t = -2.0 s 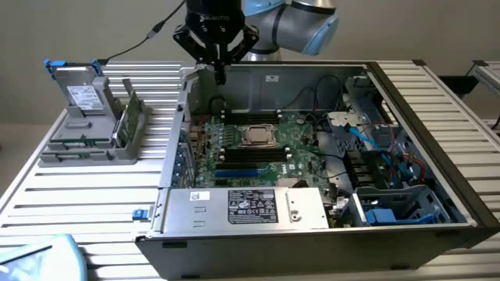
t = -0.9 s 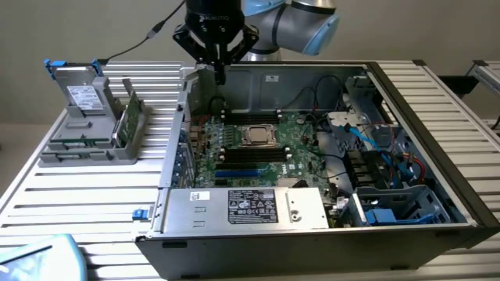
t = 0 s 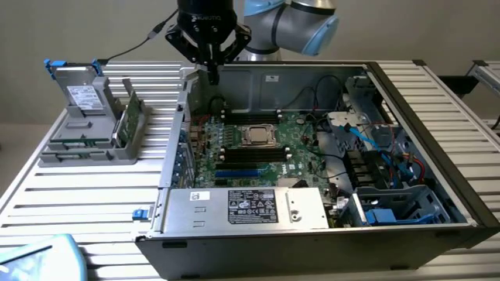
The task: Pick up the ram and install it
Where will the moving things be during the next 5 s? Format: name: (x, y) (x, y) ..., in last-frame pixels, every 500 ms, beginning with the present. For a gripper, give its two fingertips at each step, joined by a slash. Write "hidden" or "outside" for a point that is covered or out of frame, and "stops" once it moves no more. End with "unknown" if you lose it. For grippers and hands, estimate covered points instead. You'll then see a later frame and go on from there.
gripper: (214, 81)/(214, 81) (208, 81)/(208, 81) (201, 81)/(201, 81) (193, 81)/(193, 81) (184, 82)/(183, 81) (173, 82)/(173, 82) (162, 82)/(162, 82) (151, 82)/(150, 82) (140, 82)/(139, 82) (128, 82)/(128, 82) (117, 82)/(116, 82)

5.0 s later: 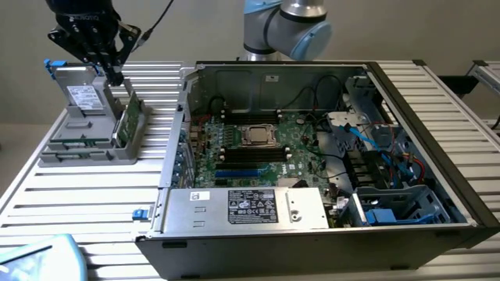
gripper: (117, 82)/(116, 82) (105, 82)/(105, 82) (92, 82)/(92, 82) (79, 82)/(79, 82) (68, 82)/(68, 82) (59, 82)/(59, 82) (52, 83)/(51, 83) (46, 83)/(46, 83) (44, 84)/(43, 84) stops

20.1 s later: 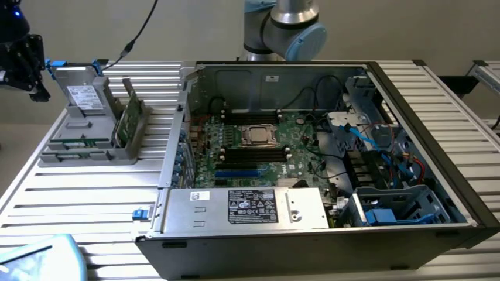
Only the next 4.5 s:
gripper: (42, 98)/(42, 98) (43, 97)/(41, 99) (43, 97)/(41, 100) (43, 95)/(40, 101) (44, 94)/(39, 103) (45, 95)/(40, 104) (47, 98)/(42, 107) (50, 102)/(45, 111) (53, 106)/(48, 115) (55, 109)/(51, 118)

